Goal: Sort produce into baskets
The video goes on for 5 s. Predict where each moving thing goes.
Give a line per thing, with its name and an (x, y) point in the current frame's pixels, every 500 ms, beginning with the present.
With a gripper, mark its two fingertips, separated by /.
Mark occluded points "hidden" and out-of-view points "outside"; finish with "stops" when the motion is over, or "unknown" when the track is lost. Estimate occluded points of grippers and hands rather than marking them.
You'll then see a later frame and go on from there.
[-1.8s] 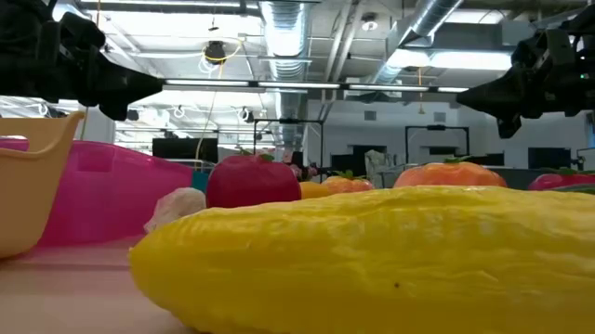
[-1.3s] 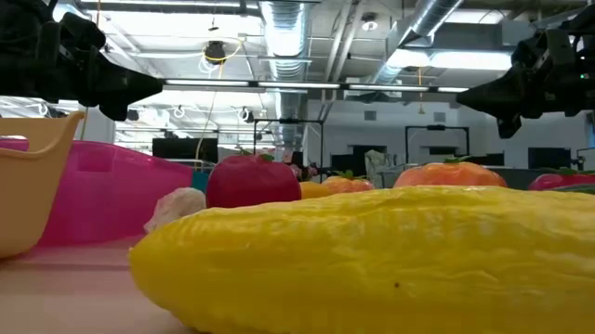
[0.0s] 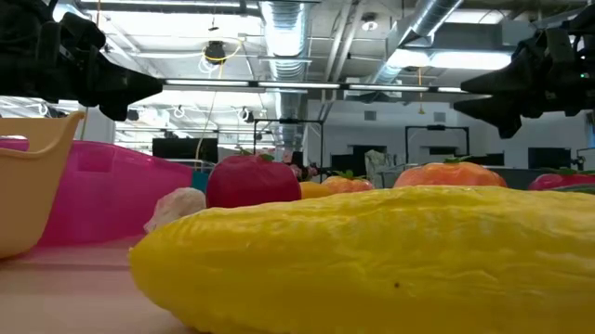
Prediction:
red tomato: (563, 198) (563, 198) (563, 198) (563, 198) (563, 198) (563, 198) (563, 198) (563, 198) (560, 198) (557, 198) (504, 158)
robot's right gripper: (460, 91)/(454, 110) (462, 77)/(455, 102) (463, 73)/(455, 98) (467, 66)/(454, 99) (476, 37)/(460, 74) (464, 22)/(444, 62) (503, 54)/(476, 94) (593, 149)/(551, 158) outside/(558, 184) outside/(553, 205) (587, 199)/(548, 192)

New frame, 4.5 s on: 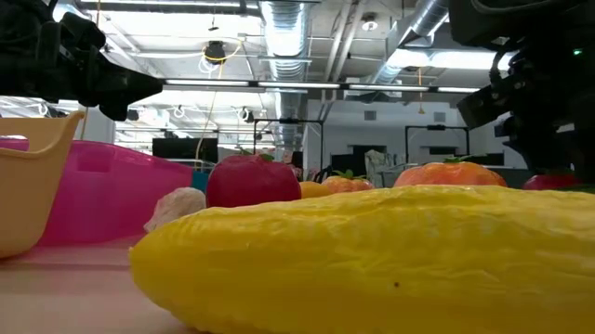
red tomato: (557, 198) (504, 158) (451, 118) (444, 127) (437, 136) (432, 142) hidden hidden hidden hidden hidden
robot's left gripper: (160, 89)/(157, 85) (160, 89)/(157, 85) (160, 89)/(157, 85) (160, 89)/(157, 85) (160, 89)/(157, 85) (160, 89)/(157, 86) (161, 77)/(158, 72) (168, 43)/(165, 36) (230, 59)/(229, 42) (276, 109)/(277, 99) (292, 169)/(296, 163)
robot's right gripper: outside/(553, 205) (587, 199)/(548, 192) (468, 123)/(453, 121) (435, 130)/(440, 128) (428, 146)/(440, 142) (426, 146)/(442, 143) (425, 146)/(441, 144) (427, 126)/(442, 125) (435, 99)/(449, 104) (450, 97)/(456, 110) (462, 84)/(458, 107)

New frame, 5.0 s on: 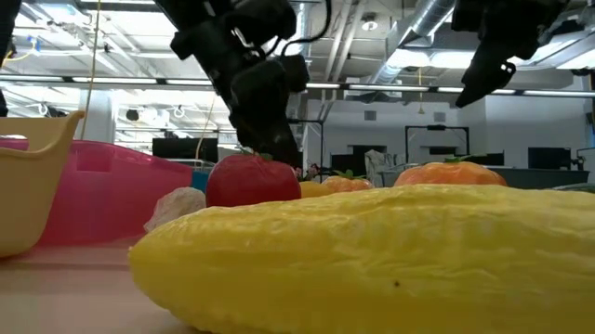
yellow lemon: (308, 202) (308, 202) (311, 202) (312, 202) (311, 202) (306, 199) (294, 167) (280, 128) (217, 129) hidden hidden
robot's left gripper: (292, 169)/(296, 163) (294, 182)/(302, 174) (305, 198)/(315, 193) (302, 202)/(308, 196) (301, 203)/(307, 198) (297, 208)/(304, 202) (299, 205)/(304, 202) (280, 130)/(284, 124) (202, 117)/(211, 120) (184, 126)/(195, 131) (184, 126)/(197, 131)
robot's right gripper: (462, 84)/(458, 107) (457, 92)/(449, 114) (458, 83)/(446, 109) (458, 83)/(445, 109) (457, 83)/(445, 109) (458, 83)/(445, 109) (458, 83)/(445, 109) (458, 83)/(446, 109) (458, 83)/(446, 109) (458, 83)/(446, 109) (499, 99)/(479, 118)

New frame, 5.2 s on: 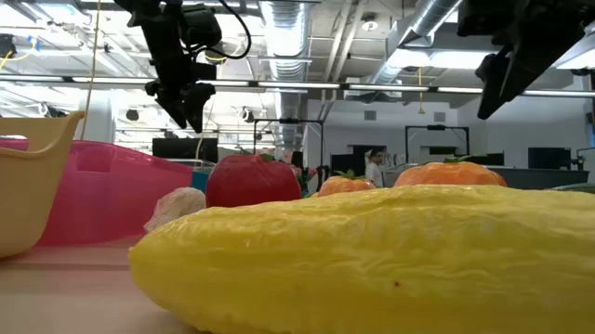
large orange-red tomato: (450, 203) (450, 203) (450, 203) (450, 203) (450, 203) (445, 201) (452, 201) (461, 202) (465, 202) (469, 203) (472, 204)
robot's right gripper: (502, 101)/(481, 119) (500, 99)/(479, 118) (499, 98)/(478, 118) (460, 31)/(449, 86) (440, 37)/(391, 86) (453, 134)/(393, 147) (476, 180)/(408, 184) (500, 177)/(439, 197) (466, 183)/(446, 204) (461, 179)/(440, 203) (476, 176)/(441, 204)

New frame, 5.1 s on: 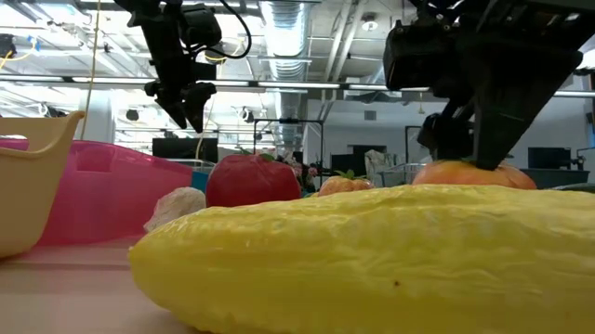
large orange-red tomato: (473, 204) (463, 204) (439, 179) (411, 119) (418, 120) (431, 138) (431, 161) (426, 186) (422, 192) stops
robot's left gripper: (186, 127)/(199, 131) (186, 127)/(199, 131) (186, 127)/(199, 131) (186, 127)/(199, 131) (186, 127)/(199, 131) (186, 127)/(199, 131) (186, 127)/(199, 131) (186, 127)/(199, 131) (186, 127)/(199, 131) (202, 121)/(212, 125) (240, 107)/(247, 103)
robot's right gripper: (477, 176)/(441, 205) (469, 179)/(427, 201) (444, 144)/(409, 171) (414, 96)/(398, 126) (409, 108)/(419, 113) (422, 133)/(440, 133) (423, 151)/(441, 149) (434, 162)/(451, 159) (431, 138)/(448, 137) (420, 117)/(431, 121) (419, 108)/(424, 115)

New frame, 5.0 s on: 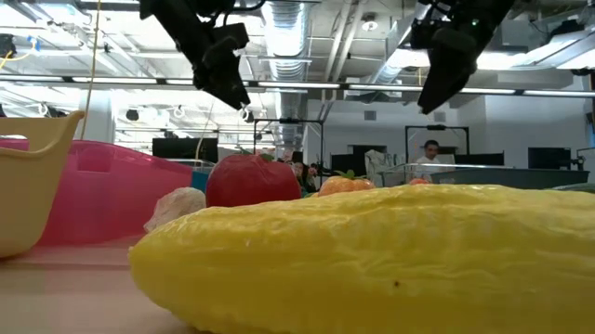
yellow lemon: hidden hidden hidden hidden hidden hidden (220, 124) (202, 132) (195, 135) (192, 136) hidden
robot's left gripper: (240, 107)/(247, 103) (253, 117)/(264, 108) (268, 173)/(281, 172) (265, 195)/(278, 199) (267, 196)/(276, 200) (269, 164)/(277, 166) (225, 117)/(234, 119) (191, 129)/(200, 133) (190, 131)/(198, 134) (185, 130)/(196, 135) (184, 130)/(197, 136)
robot's right gripper: (419, 108)/(424, 115) (420, 101)/(421, 110) (421, 96)/(419, 107) (421, 96)/(419, 107) (420, 96)/(419, 107) (421, 97)/(419, 107) (421, 97)/(420, 107) (421, 97)/(420, 107) (421, 97)/(420, 107) (421, 97)/(420, 107) (458, 106)/(456, 116)

